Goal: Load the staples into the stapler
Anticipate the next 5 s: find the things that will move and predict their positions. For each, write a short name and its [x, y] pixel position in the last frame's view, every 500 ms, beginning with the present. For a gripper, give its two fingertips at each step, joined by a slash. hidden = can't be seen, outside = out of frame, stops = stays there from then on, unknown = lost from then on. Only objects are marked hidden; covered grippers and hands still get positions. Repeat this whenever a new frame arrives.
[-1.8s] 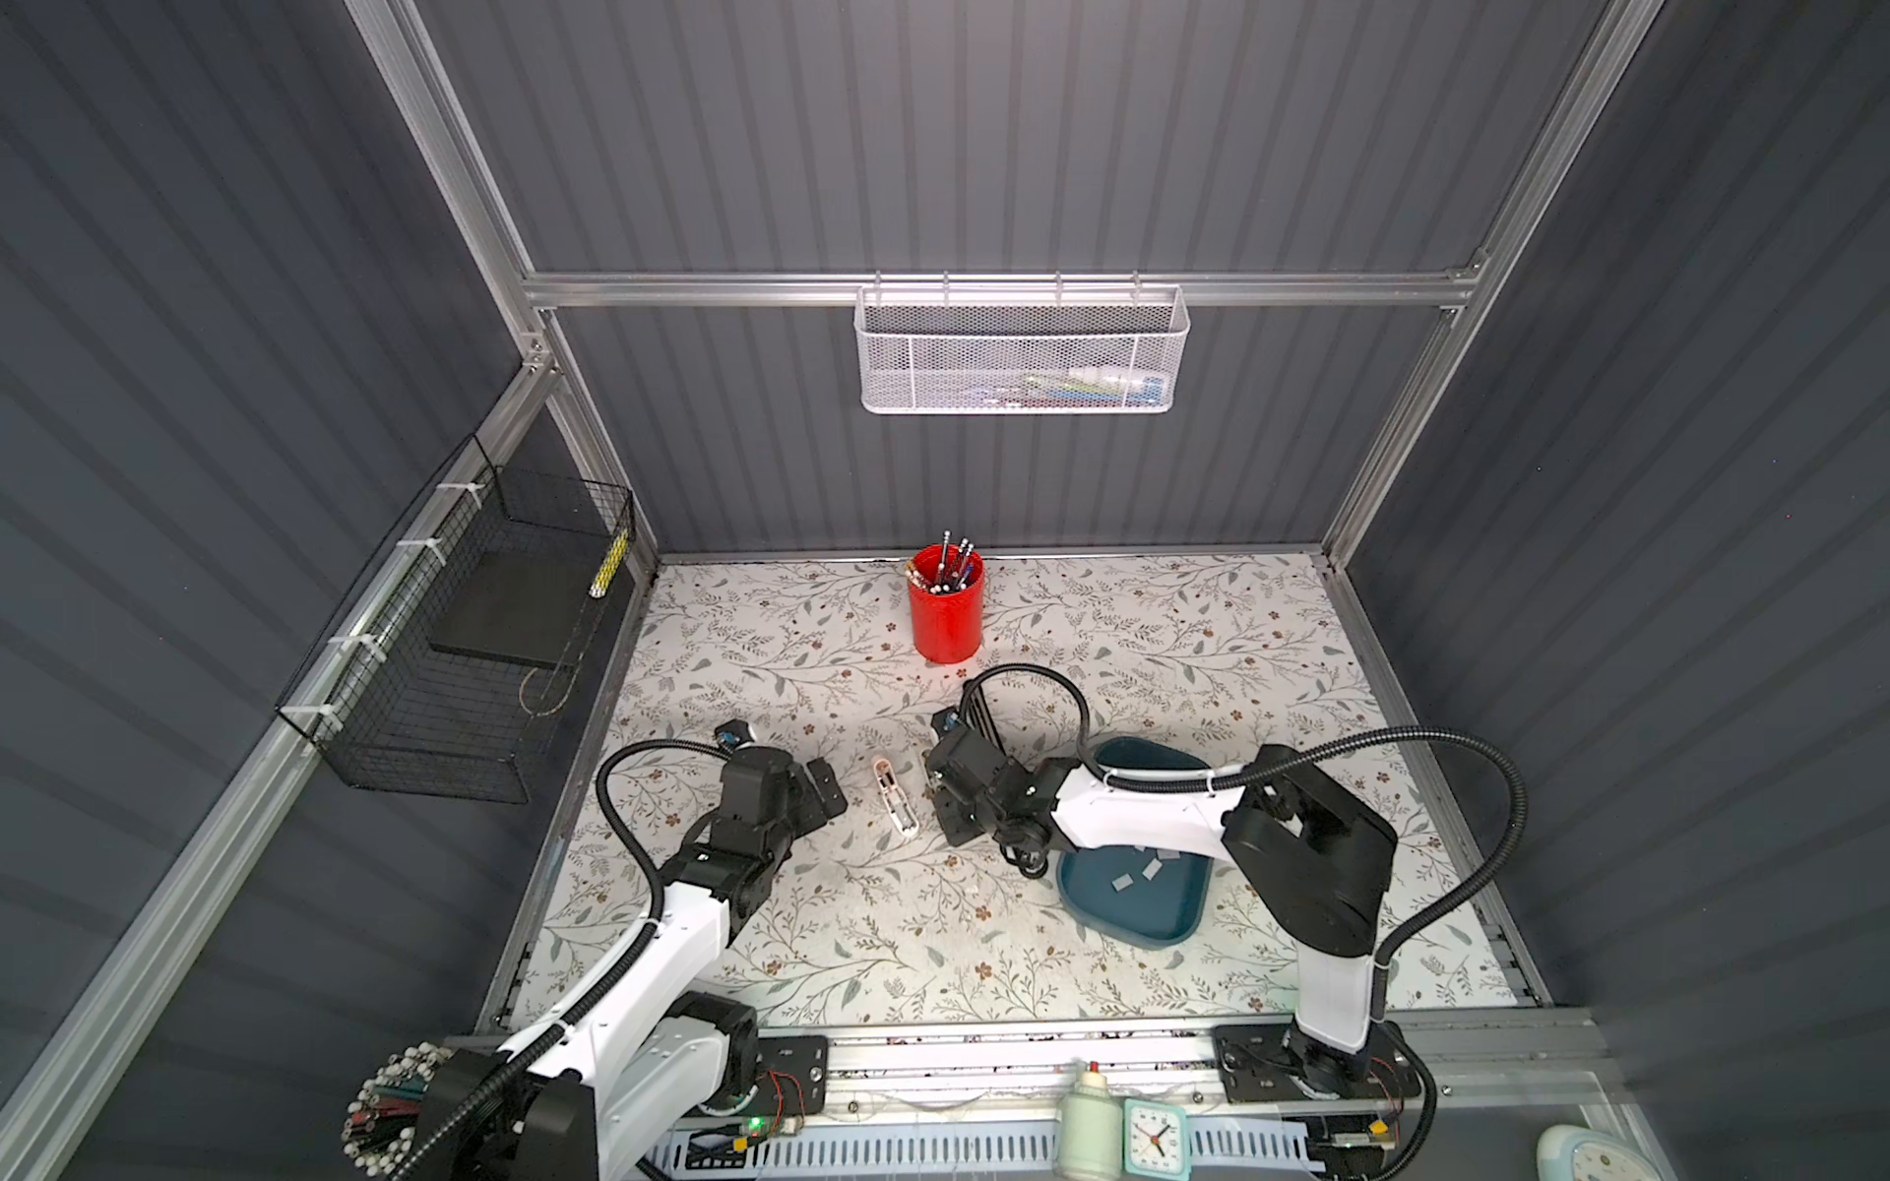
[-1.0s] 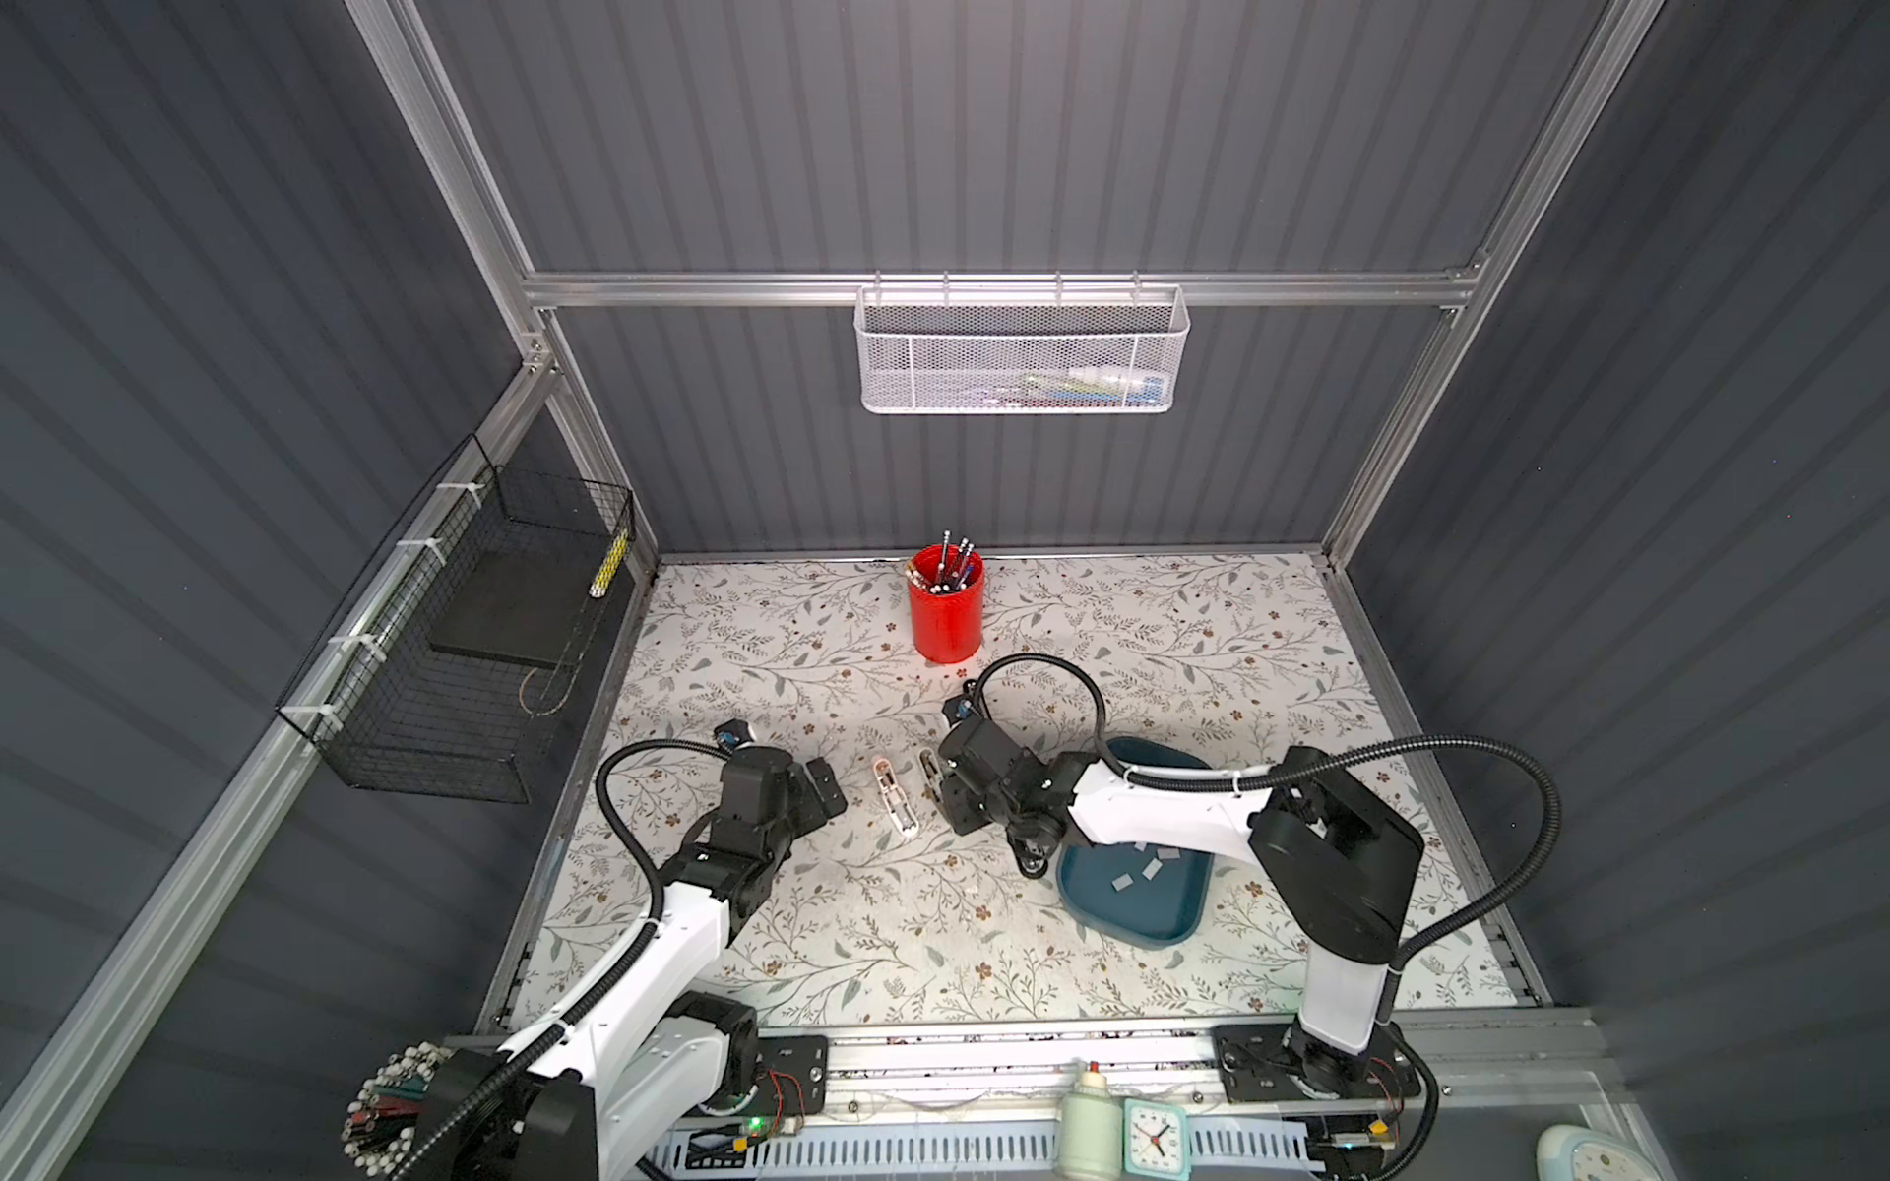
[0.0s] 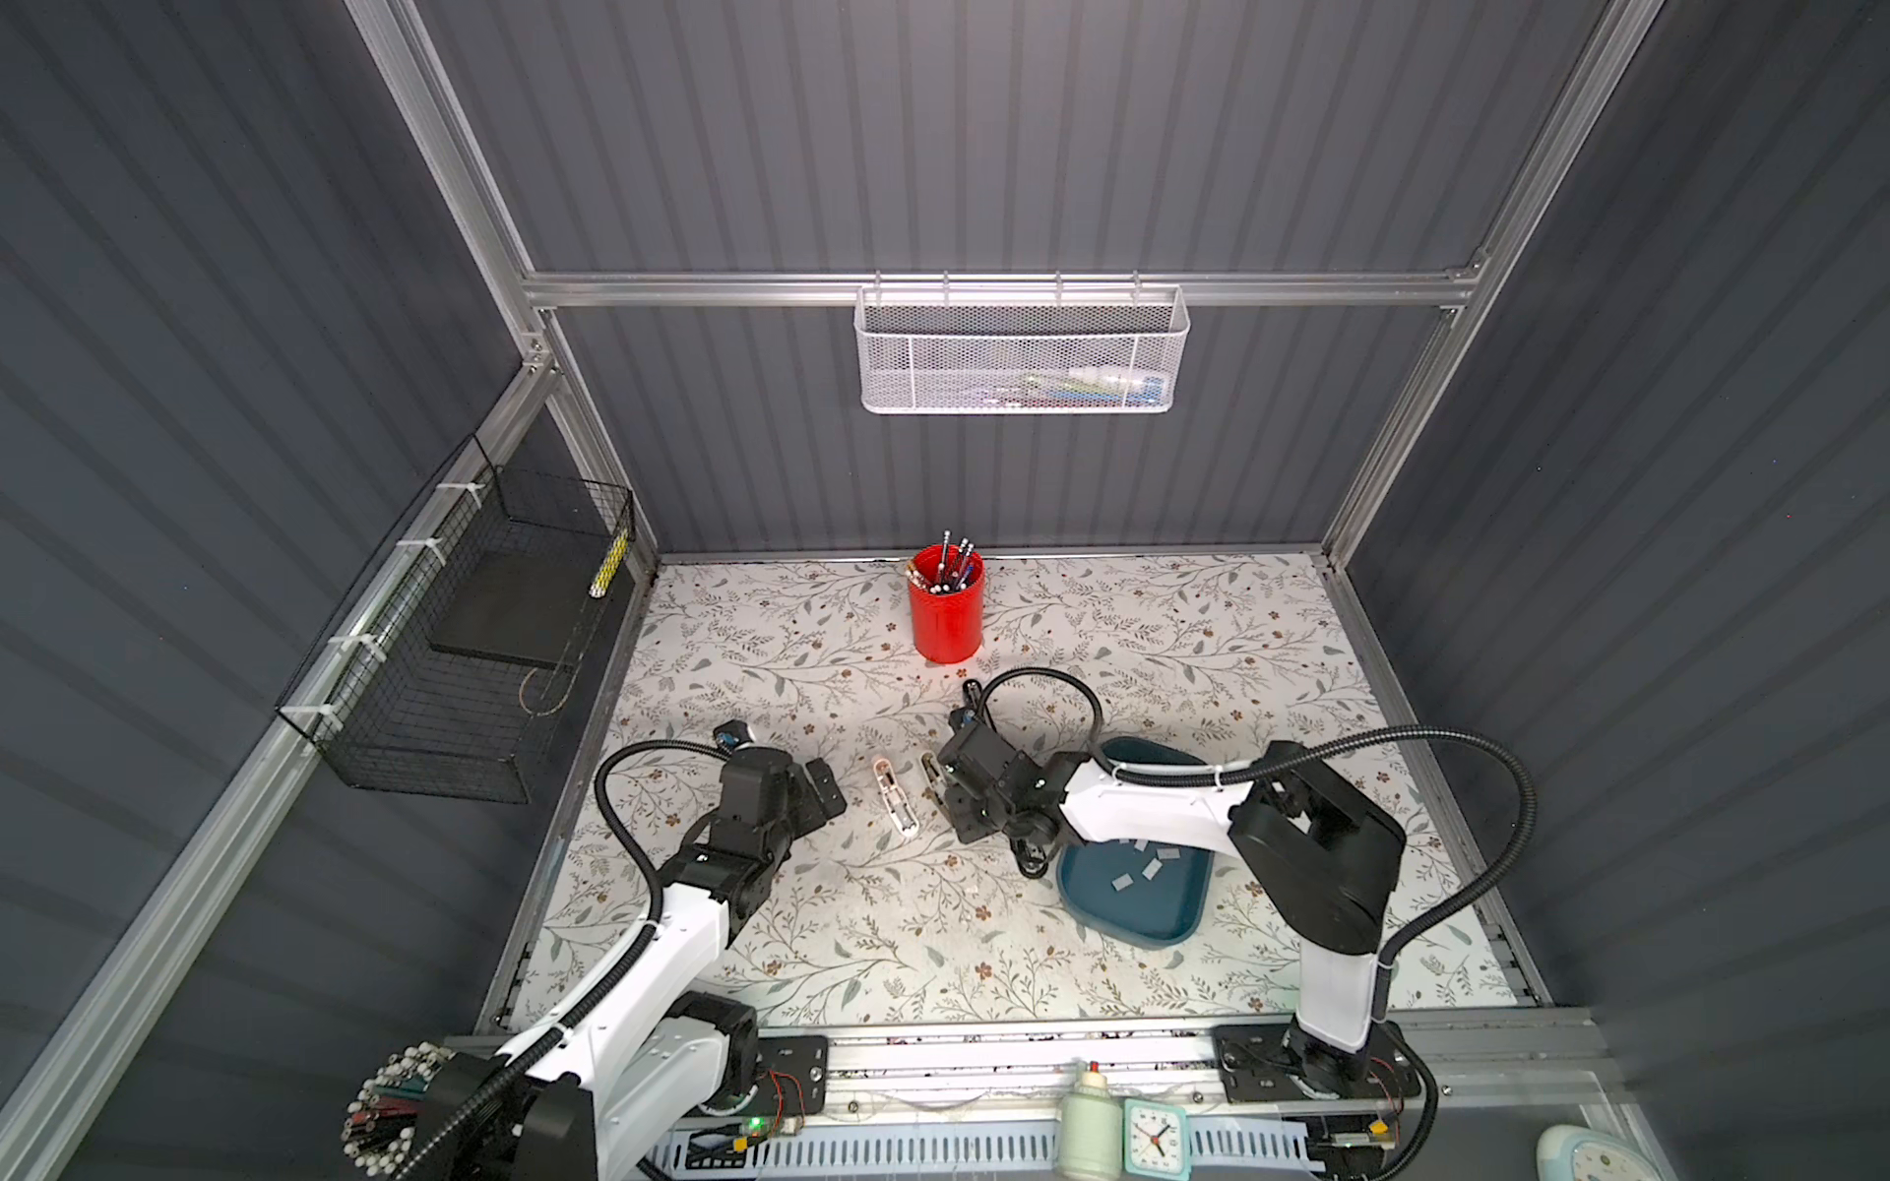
robot's right gripper: [955, 805]/[976, 796] [1027, 756]/[1052, 752] [1140, 792]/[1167, 798] [1133, 774]/[1157, 782] [1156, 819]/[1183, 839] [1155, 846]/[1183, 872] [1165, 838]/[1191, 863] [1163, 842]/[1183, 861] [1162, 837]/[1183, 854] [1160, 836]/[1171, 845] [1138, 783]/[1152, 790]

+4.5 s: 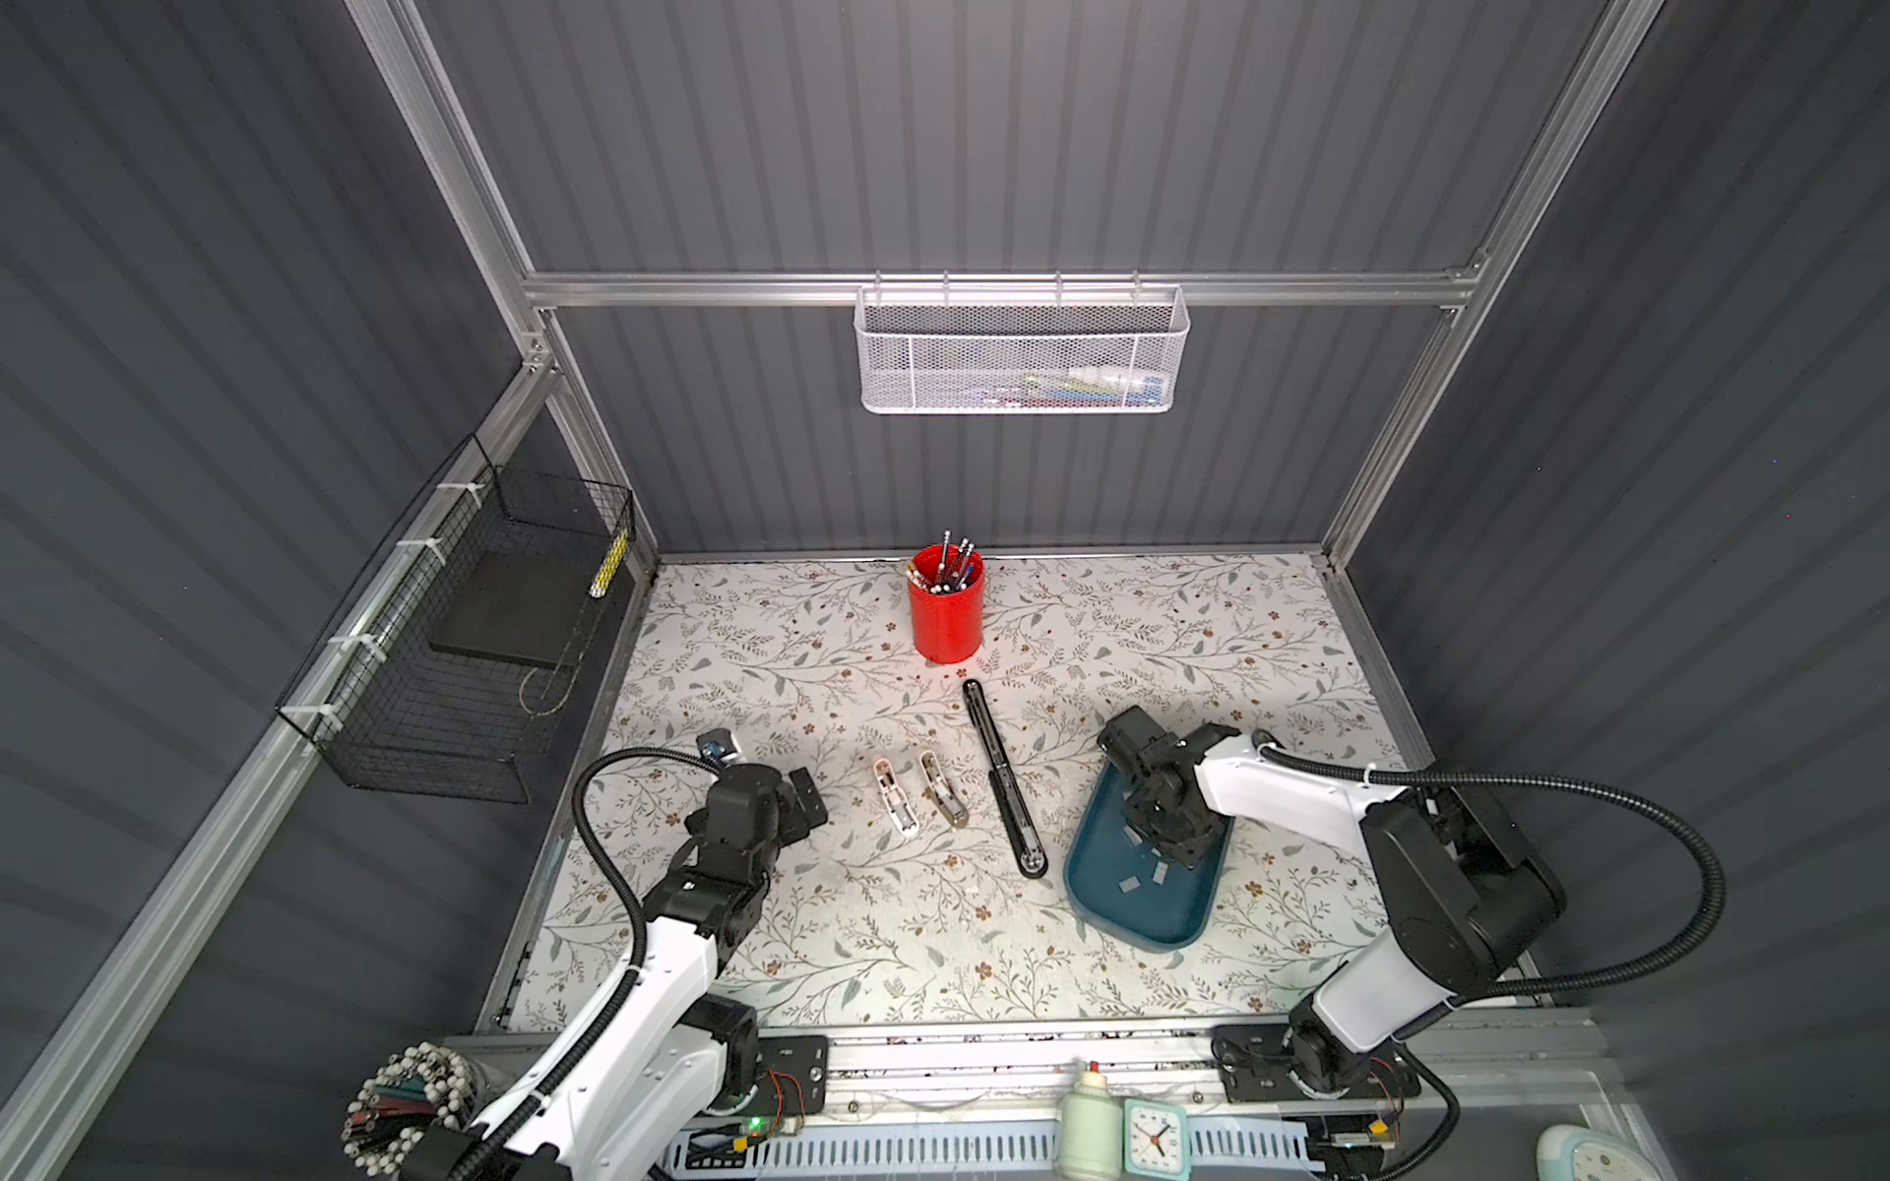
robot's right gripper: [1160, 836]/[1171, 845] [1138, 783]/[1152, 790] [1163, 812]/[1192, 826] [1144, 828]/[1171, 842] [1149, 836]/[1173, 848] [1153, 832]/[1169, 839] [1153, 827]/[1162, 831] [1136, 780]/[1145, 782] [1022, 761]/[1030, 759] [929, 792]/[938, 788] [894, 801]/[903, 797]

